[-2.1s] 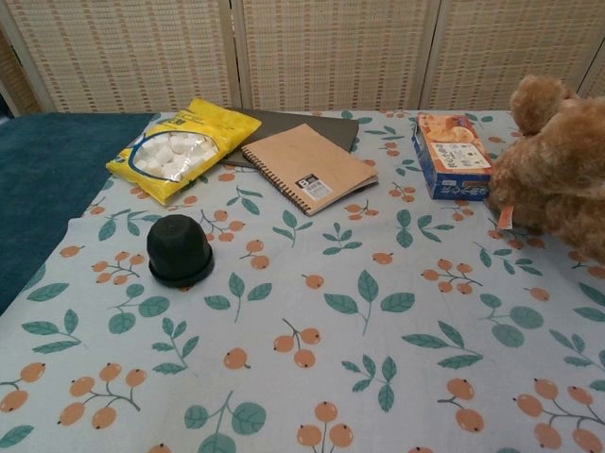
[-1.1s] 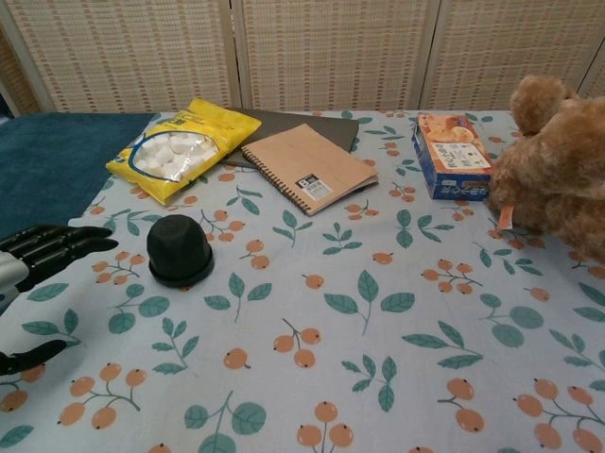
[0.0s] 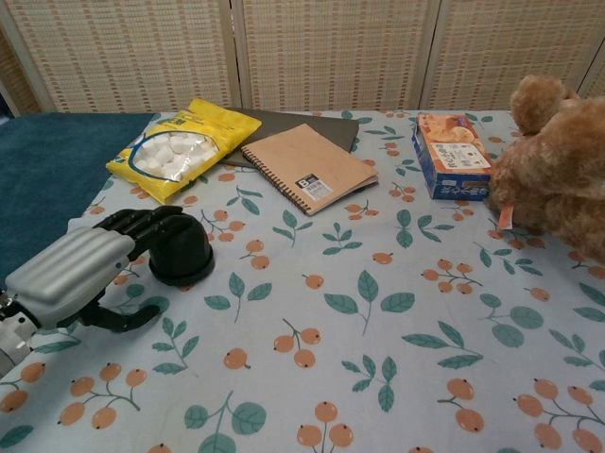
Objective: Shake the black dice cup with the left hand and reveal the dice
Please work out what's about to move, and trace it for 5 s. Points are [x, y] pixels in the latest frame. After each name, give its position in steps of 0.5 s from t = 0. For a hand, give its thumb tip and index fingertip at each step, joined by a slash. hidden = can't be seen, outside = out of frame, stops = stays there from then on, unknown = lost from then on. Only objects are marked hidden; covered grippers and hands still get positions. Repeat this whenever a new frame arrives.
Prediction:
black dice cup: [180, 245] [180, 242] [182, 244] [183, 247] [183, 247] [184, 246] [185, 243] [176, 226] [157, 184] [138, 159] [129, 187]
black round dice tray: [181, 261] [183, 258] [186, 259] [187, 263] [187, 263] [187, 262] [188, 259] [181, 240] [171, 195] [154, 161] [138, 195]
left robot hand: [157, 309]/[190, 221] [164, 293]/[192, 212] [168, 277]/[193, 206] [158, 273]/[188, 179] [161, 289]/[194, 201] [177, 294]/[210, 209] [181, 287]/[211, 208] [176, 267]/[200, 190] [158, 210]/[169, 151] [131, 159]/[136, 130] [123, 208]/[143, 157]

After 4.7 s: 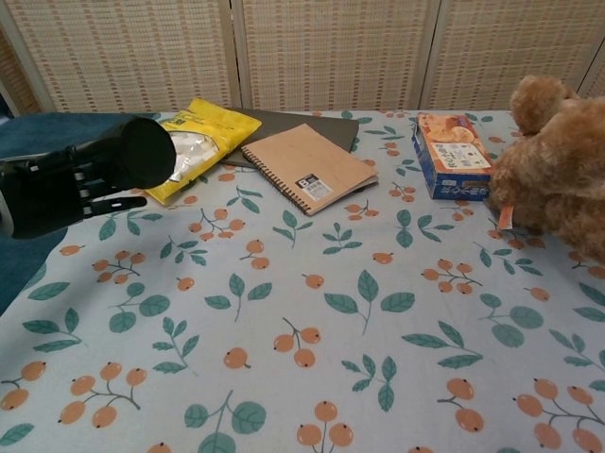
black dice cup: [132, 155] [127, 204] [137, 196] [162, 153] [115, 178] [119, 213] [135, 241] [133, 243] [132, 243] [129, 246] [120, 213]
black round dice tray: [147, 153] [133, 216] [147, 209] [184, 165] [125, 189] [123, 226] [138, 255] [137, 258] stops
left robot hand: [121, 144]/[126, 126] [125, 241]/[152, 173] [141, 235]/[160, 159] [167, 186]/[177, 107] [112, 214]/[144, 144] [111, 251]/[152, 185] [125, 278]/[170, 209] [119, 275]/[172, 190] [116, 270]/[166, 203] [112, 270]/[156, 223] [106, 234]/[143, 189]

